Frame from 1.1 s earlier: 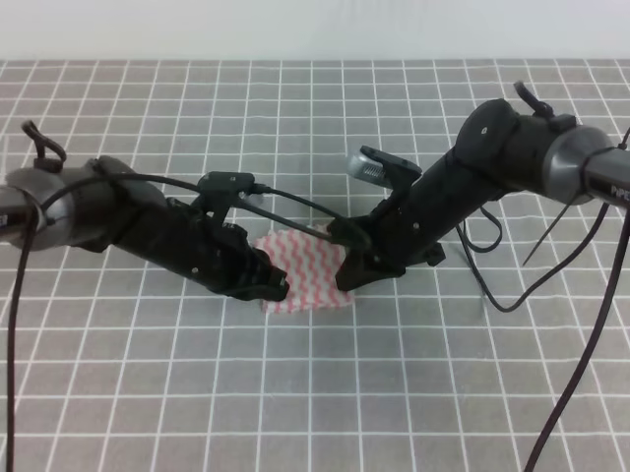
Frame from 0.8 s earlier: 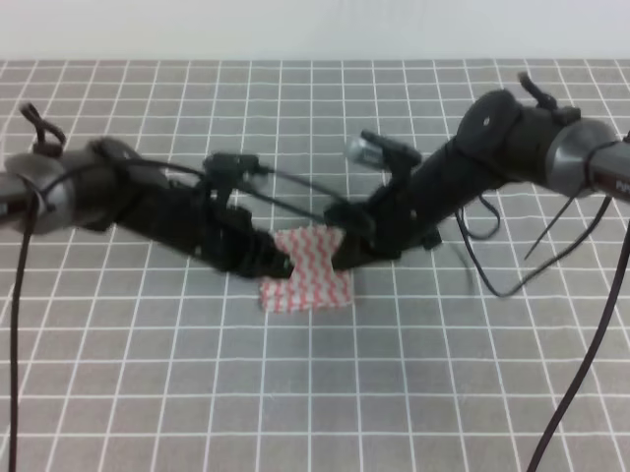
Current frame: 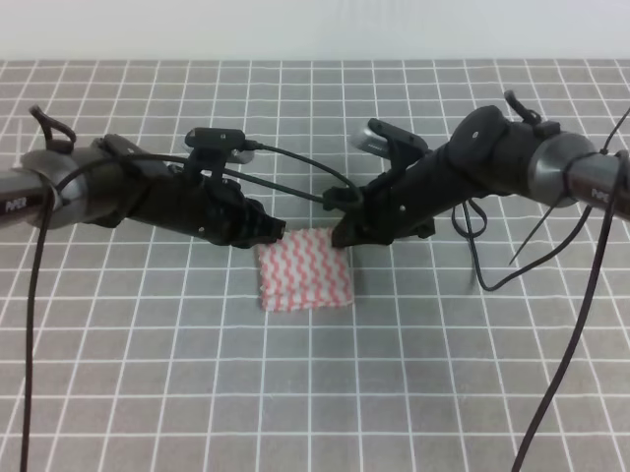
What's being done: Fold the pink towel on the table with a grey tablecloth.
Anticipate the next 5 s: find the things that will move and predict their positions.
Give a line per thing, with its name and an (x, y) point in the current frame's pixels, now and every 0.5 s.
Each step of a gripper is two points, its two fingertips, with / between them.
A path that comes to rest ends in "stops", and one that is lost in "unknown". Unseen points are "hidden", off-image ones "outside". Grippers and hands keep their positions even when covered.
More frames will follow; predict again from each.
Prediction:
left gripper: (281, 236)/(285, 225) (218, 251)/(221, 236) (156, 265)/(158, 246) outside (33, 380)/(15, 366) (40, 390)/(24, 378) (54, 408)/(38, 397) (56, 412)/(41, 401) (56, 412)/(41, 401) (59, 413)/(44, 402) (64, 415)/(49, 403)
right gripper: (336, 246)/(333, 235) (378, 234)/(375, 215) (419, 221)/(416, 195) (540, 251)/(537, 230) outside outside outside outside outside outside outside

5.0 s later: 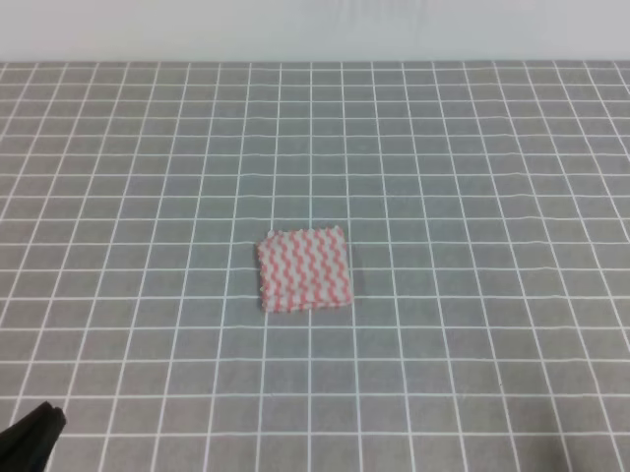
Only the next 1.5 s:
left gripper: (64, 415)/(49, 403) outside (21, 438)/(7, 432) (18, 437)/(4, 431)

